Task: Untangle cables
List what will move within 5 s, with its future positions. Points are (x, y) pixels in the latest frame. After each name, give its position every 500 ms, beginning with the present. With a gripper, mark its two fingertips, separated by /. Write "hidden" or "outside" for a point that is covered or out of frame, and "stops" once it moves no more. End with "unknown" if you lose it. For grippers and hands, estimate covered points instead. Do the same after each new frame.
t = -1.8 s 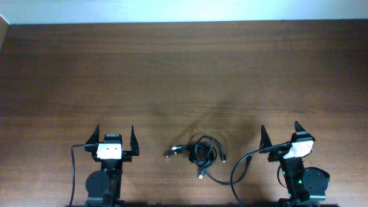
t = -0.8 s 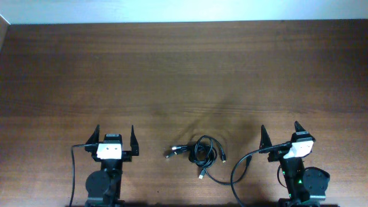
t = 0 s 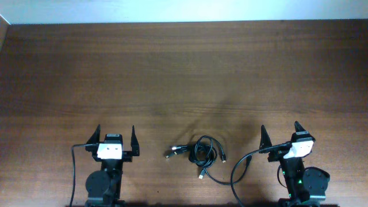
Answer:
robot's left gripper: (101, 125)/(133, 126) (105, 124)/(136, 126) (122, 112)/(149, 118) (131, 111)/(157, 119) (131, 110)/(158, 118) (135, 110)/(161, 119) (136, 110)/(161, 119) (136, 110)/(161, 119) (136, 110)/(161, 119) (137, 110)/(162, 119) (143, 111)/(167, 121)

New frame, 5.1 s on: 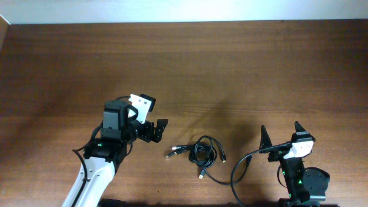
tangled black cable bundle: (204, 155) (204, 155) (204, 155) (204, 155) (207, 152) (212, 148) (217, 144) (222, 142) (230, 148) (236, 157) (239, 155)
robot's left gripper: (143, 111)/(167, 121) (143, 111)/(167, 121) (144, 121)/(167, 130) (183, 136)/(195, 163) (202, 154)/(202, 177) (207, 157)/(207, 157) (222, 160)/(222, 161) (210, 144)/(210, 144) (220, 158)/(220, 158) (223, 163)/(223, 163) (227, 162)/(227, 162)
robot's right gripper: (263, 126)/(294, 122) (263, 126)/(294, 122) (263, 126)/(294, 122) (263, 126)/(294, 122) (263, 126)/(294, 122) (263, 126)/(294, 122) (263, 126)/(294, 122) (269, 132)/(296, 132) (252, 148)/(269, 143) (252, 152)/(262, 149) (252, 149)/(259, 147)

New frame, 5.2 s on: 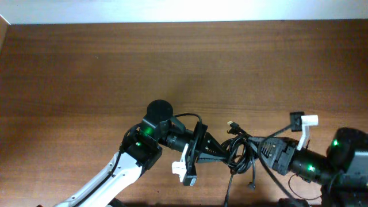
tangled black cable bundle: (240, 153) (237, 141) (229, 125) (230, 143) (223, 122) (217, 101) (209, 84) (197, 90) (185, 95) (181, 102) (207, 116)
robot's left gripper: (229, 158)/(229, 158) (223, 139)/(223, 139) (217, 119)/(217, 119) (218, 142)/(218, 142) (212, 104)/(212, 104) (199, 81)/(199, 81) (198, 82)/(198, 82) (159, 86)/(159, 86) (155, 86)/(155, 86) (153, 94)/(153, 94) (181, 109)/(181, 109)
robot's right gripper: (249, 140)/(252, 139) (259, 139)/(260, 139) (243, 141)/(250, 138) (244, 136)/(246, 135) (248, 131)/(261, 130) (238, 134)/(250, 115) (211, 133)/(211, 133) (217, 141)/(217, 141) (224, 152)/(224, 152) (257, 140)/(257, 140) (250, 137)/(263, 135)

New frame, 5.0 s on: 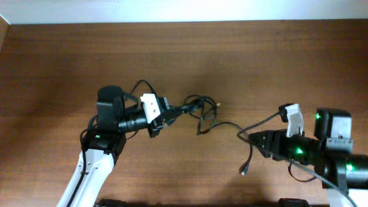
tangled black cable bundle: (207, 116) (233, 145) (233, 140) (234, 134) (233, 127) (228, 125) (226, 121) (230, 126) (230, 129) stops
robot's left gripper: (181, 109)/(181, 109) (213, 144)/(213, 144) (214, 149)/(214, 149) (217, 133)/(207, 168) (208, 122)/(218, 137) (212, 124)/(212, 124) (214, 122)/(214, 122) (216, 127)/(216, 127) (214, 126)/(214, 126) (216, 131)/(216, 131) (214, 126)/(214, 126)
robot's right gripper: (250, 137)/(263, 135) (244, 141)/(255, 136) (233, 154)/(241, 145) (239, 138)/(240, 138) (237, 123)/(238, 123) (232, 131)/(243, 123) (245, 125)/(259, 120) (243, 135)/(247, 132) (264, 129)/(264, 129) (243, 141)/(243, 141) (249, 141)/(260, 135)

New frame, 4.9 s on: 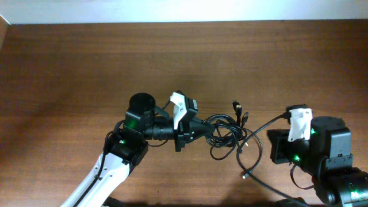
tangled black cable bundle: (229, 133) (228, 123) (228, 112) (230, 116) (232, 123) (234, 120) (231, 104) (227, 87) (227, 78) (230, 80) (220, 72)
robot's left gripper: (214, 129)/(214, 129) (227, 123)/(227, 123) (215, 106)/(215, 106) (223, 114)/(223, 114) (224, 120)/(224, 120) (222, 120)/(222, 120) (213, 82)/(213, 82) (203, 71)/(203, 71) (217, 83)/(217, 83) (216, 81)/(216, 81) (215, 79)/(215, 79)
robot's right gripper: (268, 133)/(269, 132) (235, 140)/(241, 133) (249, 141)/(255, 139) (248, 122)/(254, 120) (252, 113)/(258, 112) (253, 124)/(264, 122) (254, 108)/(264, 105) (240, 99)/(247, 94) (241, 86)/(249, 83) (253, 65)/(261, 65) (248, 70)/(257, 71)

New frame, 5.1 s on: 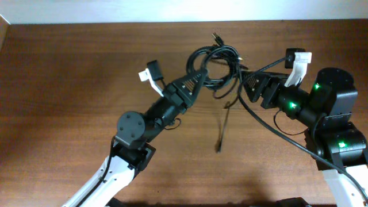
tangled black cable bundle: (217, 70) (219, 71) (220, 78) (231, 108) (240, 132) (239, 134) (229, 123) (228, 120) (235, 125) (232, 124) (227, 121)
robot's left gripper: (206, 71)/(206, 71) (206, 71)/(206, 71) (210, 82)/(210, 82) (226, 126)/(226, 126) (225, 132)/(225, 132) (227, 118)/(227, 118) (205, 115)/(205, 115) (225, 127)/(225, 127) (225, 123)/(225, 123) (226, 120)/(226, 120) (205, 118)/(205, 118)
robot's right gripper: (241, 74)/(256, 74) (239, 54)/(256, 54) (275, 66)/(295, 73) (251, 132)/(269, 119) (250, 139)/(258, 129) (252, 142)/(252, 141) (269, 134)/(269, 134) (248, 149)/(262, 132) (239, 148)/(248, 129) (237, 137)/(237, 137) (245, 120)/(246, 120)

